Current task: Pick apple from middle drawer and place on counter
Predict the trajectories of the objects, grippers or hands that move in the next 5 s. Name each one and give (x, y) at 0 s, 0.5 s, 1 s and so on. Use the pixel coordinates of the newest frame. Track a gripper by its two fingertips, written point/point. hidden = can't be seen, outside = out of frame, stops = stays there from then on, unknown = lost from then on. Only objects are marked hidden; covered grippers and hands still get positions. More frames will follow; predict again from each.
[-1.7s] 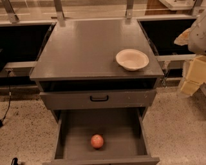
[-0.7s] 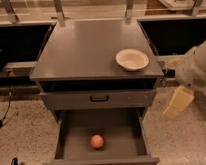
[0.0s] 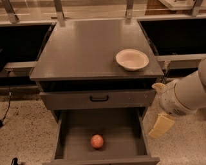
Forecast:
robot gripper: (152, 136)/(152, 85) (141, 140)/(148, 93) (135, 141)/(146, 97) (131, 143)/(143, 100) (127, 148)/(136, 109) (124, 149)/(133, 110) (117, 151)/(123, 113) (112, 155)/(117, 119) (107, 157)/(112, 122) (104, 157)/(108, 123) (101, 156)/(105, 122)

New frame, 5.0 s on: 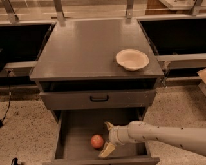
red apple: (97, 141) (97, 141) (97, 141) (97, 141) (97, 141) (97, 142) (97, 142) (97, 141) (98, 141) (103, 132) (105, 128)
robot gripper: (101, 156)/(105, 122) (99, 154)/(102, 124) (97, 152)/(99, 125) (95, 150)/(97, 128) (94, 150)/(96, 131) (94, 149)/(95, 133) (94, 149)/(95, 134) (95, 150)/(95, 134) (95, 149)/(96, 133) (99, 141)/(101, 123) (101, 137)/(102, 119)

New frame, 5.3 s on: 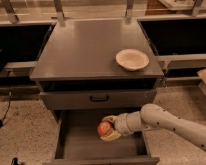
red apple: (105, 129) (92, 132) (79, 130) (74, 106) (70, 80) (73, 77) (81, 69) (82, 61) (82, 57) (81, 54) (81, 54)
robot gripper: (101, 139)/(102, 120) (90, 142)/(87, 123) (78, 142)/(73, 120) (72, 118)/(68, 95) (68, 93)/(64, 68) (70, 90)/(68, 66) (77, 80)/(78, 59) (78, 71)/(80, 53) (78, 65)/(79, 49) (77, 61)/(79, 47) (77, 62)/(78, 47)

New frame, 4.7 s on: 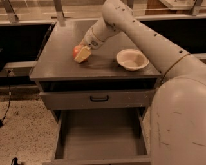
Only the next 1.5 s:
robot gripper: (77, 61)/(78, 47) (77, 62)/(78, 47) (76, 62)/(77, 42) (75, 61)/(76, 34)

